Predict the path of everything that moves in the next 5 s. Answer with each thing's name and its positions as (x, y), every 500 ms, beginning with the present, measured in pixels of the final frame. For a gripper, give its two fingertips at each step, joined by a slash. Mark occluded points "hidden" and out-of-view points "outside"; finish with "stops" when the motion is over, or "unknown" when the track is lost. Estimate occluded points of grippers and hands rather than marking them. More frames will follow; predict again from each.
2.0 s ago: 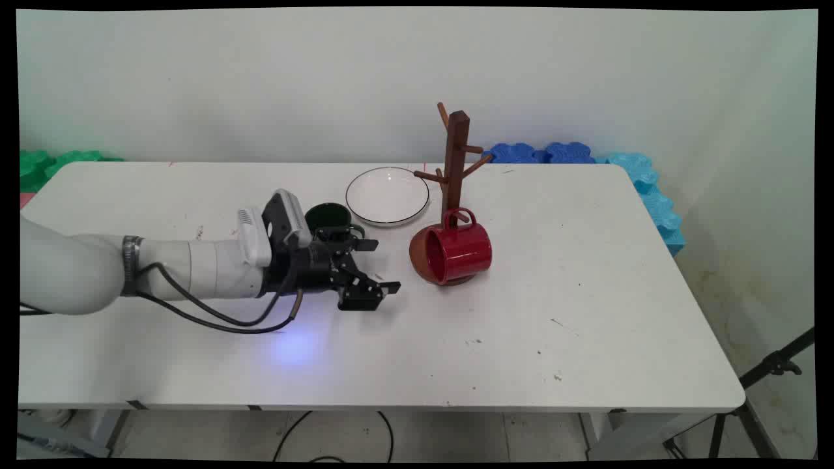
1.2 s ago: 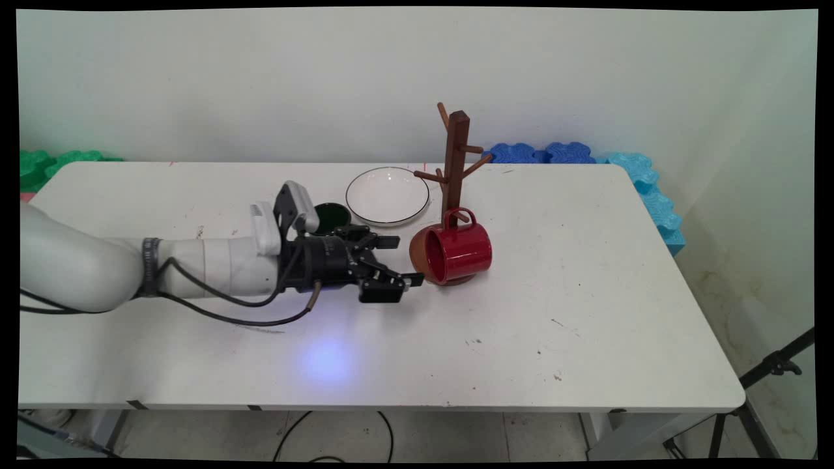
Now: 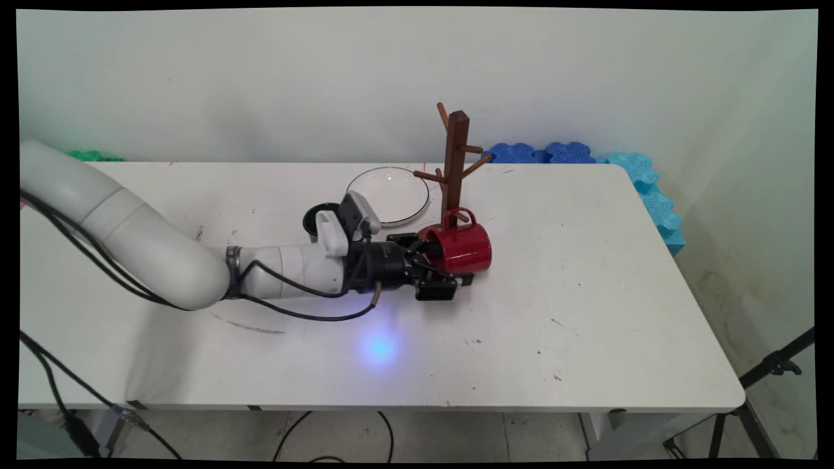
red mug: (459, 249) (459, 247) (460, 244) (458, 239) (459, 241) (460, 243) (453, 241) (446, 237) (430, 227) (412, 214) (391, 208)
robot gripper: (448, 246)/(473, 279) (465, 255)/(478, 271) (472, 258)/(479, 265) (473, 253)/(477, 258) (474, 257)/(478, 262) (474, 260)/(478, 267) (468, 259)/(472, 265) (461, 257)/(464, 263) (446, 245)/(448, 251) (426, 234)/(427, 240) (404, 229)/(406, 235)

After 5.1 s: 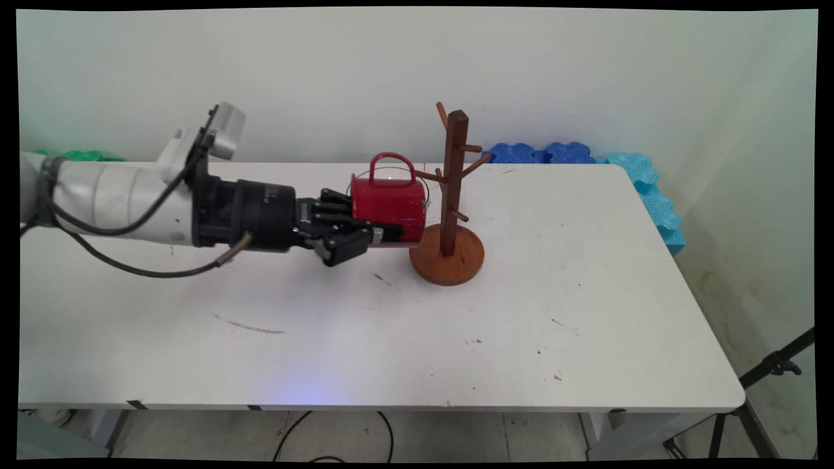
red mug: (388, 207) (369, 205) (342, 209) (319, 212) (300, 217) (290, 222) (286, 225) (289, 233) (296, 247) (308, 261) (321, 269)
robot gripper: (401, 228)/(403, 234) (381, 227)/(381, 233) (352, 232)/(351, 239) (324, 235)/(322, 241) (302, 241)/(300, 248) (290, 248)/(287, 254) (287, 252)/(283, 258) (289, 260)/(285, 266) (297, 273)/(293, 278) (309, 286)/(305, 291) (322, 294)/(318, 299)

